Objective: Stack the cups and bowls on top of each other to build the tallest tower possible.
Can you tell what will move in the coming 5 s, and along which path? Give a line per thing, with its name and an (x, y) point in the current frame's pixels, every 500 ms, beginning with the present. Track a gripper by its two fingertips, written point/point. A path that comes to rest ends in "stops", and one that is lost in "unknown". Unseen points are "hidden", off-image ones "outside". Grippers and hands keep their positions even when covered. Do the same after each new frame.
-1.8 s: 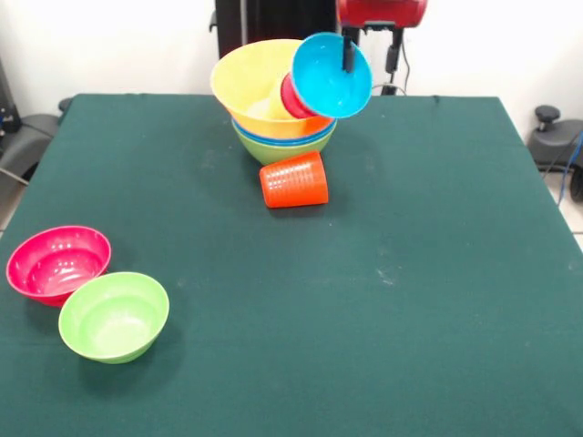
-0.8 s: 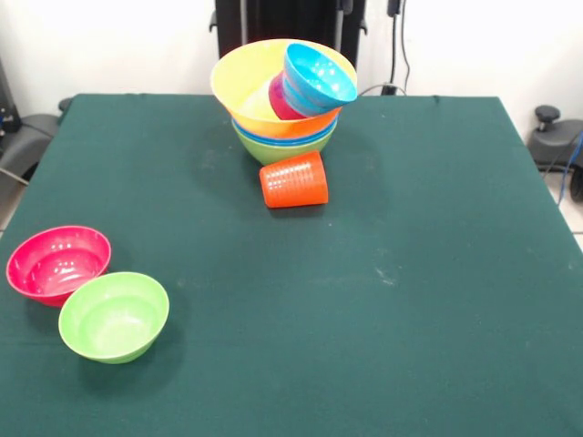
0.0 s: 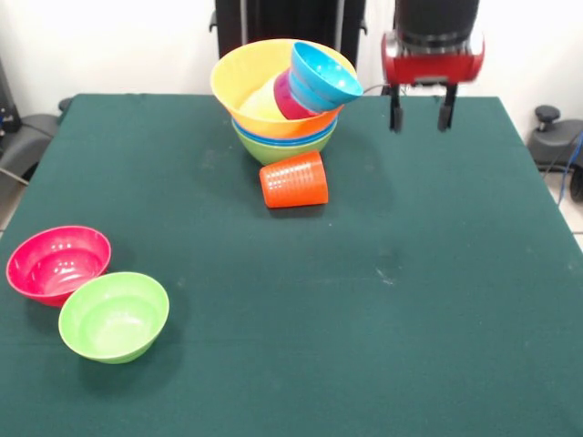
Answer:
gripper: (442, 128)/(407, 129) (441, 155)/(408, 156) (444, 146)/(411, 147) (451, 127)/(415, 127) (446, 100)/(408, 98) (439, 78)/(401, 76) (422, 53)/(384, 51) (395, 52)/(359, 49) (363, 85)/(328, 81) (360, 98)/(325, 94) (356, 116)/(321, 112)

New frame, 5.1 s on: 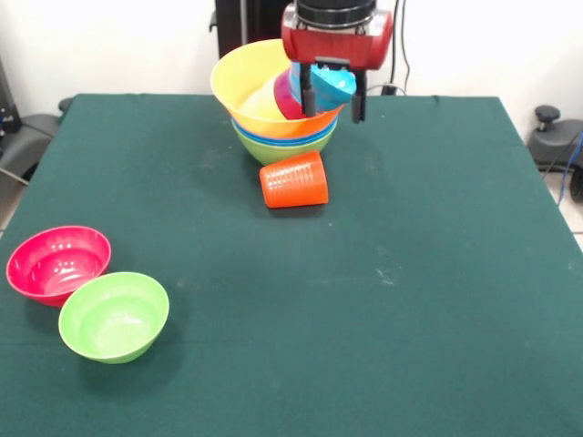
gripper: (356, 121)/(320, 117) (351, 150)/(314, 146) (315, 165)/(278, 161) (261, 179)/(222, 175) (235, 227)/(193, 224) (217, 265)/(174, 261) (209, 314)/(165, 309) (219, 321)/(176, 317) (241, 296)/(197, 293) (224, 281)/(178, 278) (192, 281)/(148, 276)

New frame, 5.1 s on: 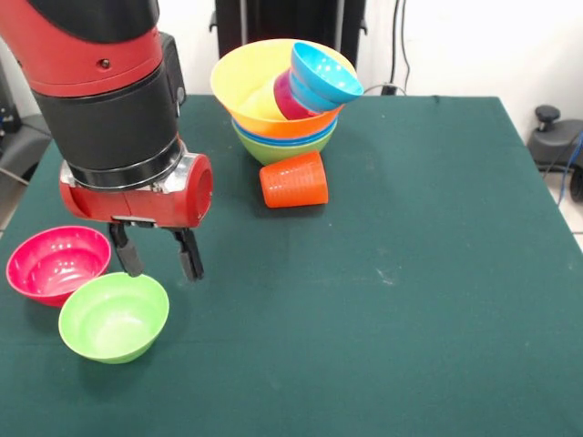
small green bowl: (114, 318) (114, 318) (114, 318) (114, 318) (114, 318) (114, 318) (114, 318) (111, 318) (100, 320) (106, 309) (144, 273)
gripper: (190, 282)/(146, 277) (177, 309)/(135, 304) (155, 341)/(113, 336) (148, 342)/(107, 338) (161, 340)/(119, 336) (176, 342)/(135, 339) (182, 336)/(142, 334) (181, 333)/(144, 330) (160, 337)/(150, 336) (159, 330)/(153, 330) (188, 278)/(188, 278)

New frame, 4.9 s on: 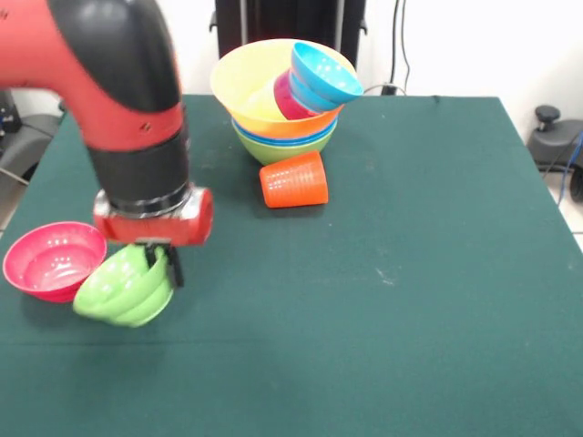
small green bowl: (125, 285) (220, 224) (291, 156) (294, 94) (304, 48) (321, 16) (324, 24) (322, 53) (320, 59) (321, 46) (326, 27)
gripper: (171, 294)/(171, 294) (262, 232)/(262, 232) (339, 166)/(339, 166) (344, 99)/(344, 99) (341, 51)/(341, 51) (369, 19)/(369, 19) (368, 30)/(368, 30) (365, 67)/(365, 67) (360, 68)/(360, 68) (362, 52)/(362, 52) (368, 36)/(368, 36)

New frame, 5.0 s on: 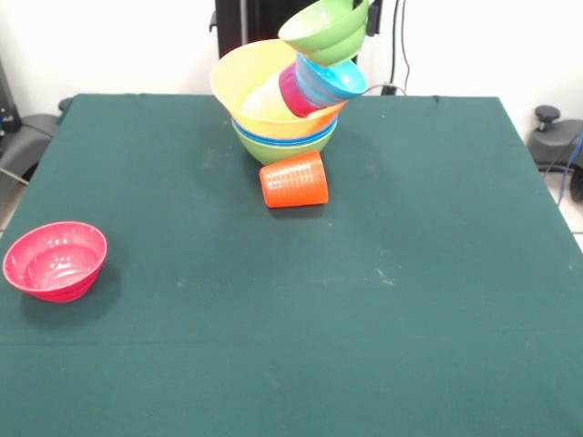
small blue bowl: (330, 74) (330, 74) (330, 74) (330, 74) (323, 74) (317, 77) (316, 76) (296, 64) (288, 85) (303, 83) (303, 83)
small green bowl: (326, 27) (343, 24) (357, 26) (346, 47) (325, 66) (321, 71) (321, 69) (290, 40) (240, 7) (237, 2) (257, 3)
pink cup: (300, 91) (300, 91) (300, 91) (300, 91) (294, 92) (289, 93) (288, 92) (276, 85) (274, 99) stops
yellow cup: (271, 100) (271, 100) (271, 100) (271, 100) (267, 100) (261, 100) (261, 99) (259, 95) hidden (263, 106) (263, 106)
gripper: (368, 36)/(368, 36) (390, 30)/(390, 30) (400, 32)/(400, 32) (388, 54)/(388, 54) (364, 74)/(364, 74) (360, 84)/(360, 84) (359, 82)/(359, 82) (324, 50)/(324, 50) (275, 18)/(275, 18) (273, 8)/(273, 8) (289, 9)/(289, 9)

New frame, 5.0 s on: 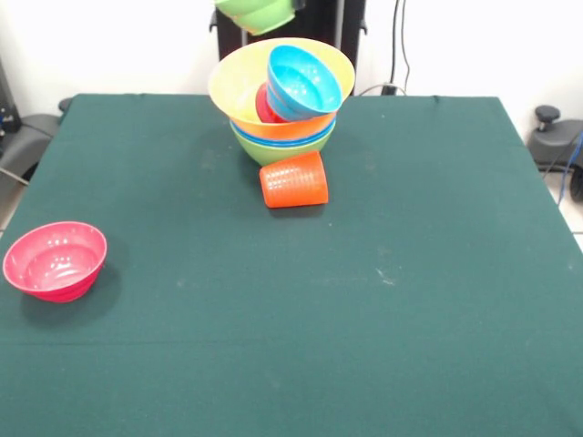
small blue bowl: (303, 83) (303, 83) (303, 83) (301, 83) (300, 85) (270, 83) (266, 73) (283, 68) (296, 84) (297, 84) (301, 88)
small green bowl: (257, 3) (305, 2) (306, 25) (308, 57) (305, 72) (275, 76) (270, 60) (287, 29) (297, 11) (301, 16) (330, 60)
pink cup: (278, 100) (278, 100) (278, 100) (278, 100) (277, 100) (262, 98) (260, 91) (267, 85) (272, 95) (273, 94) (274, 88)
yellow cup: (263, 106) (263, 106) (263, 106) (263, 106) (261, 106) (255, 106) (254, 101) (253, 98) stops
gripper: (289, 9)/(289, 9) (348, 3)/(348, 3) (348, 34)/(348, 34) (347, 66)/(347, 66) (343, 83)/(343, 83) (311, 90)/(311, 90) (308, 69)/(308, 69) (325, 34)/(325, 34) (335, 17)/(335, 17) (342, 20)/(329, 18) (350, 28)/(321, 23)

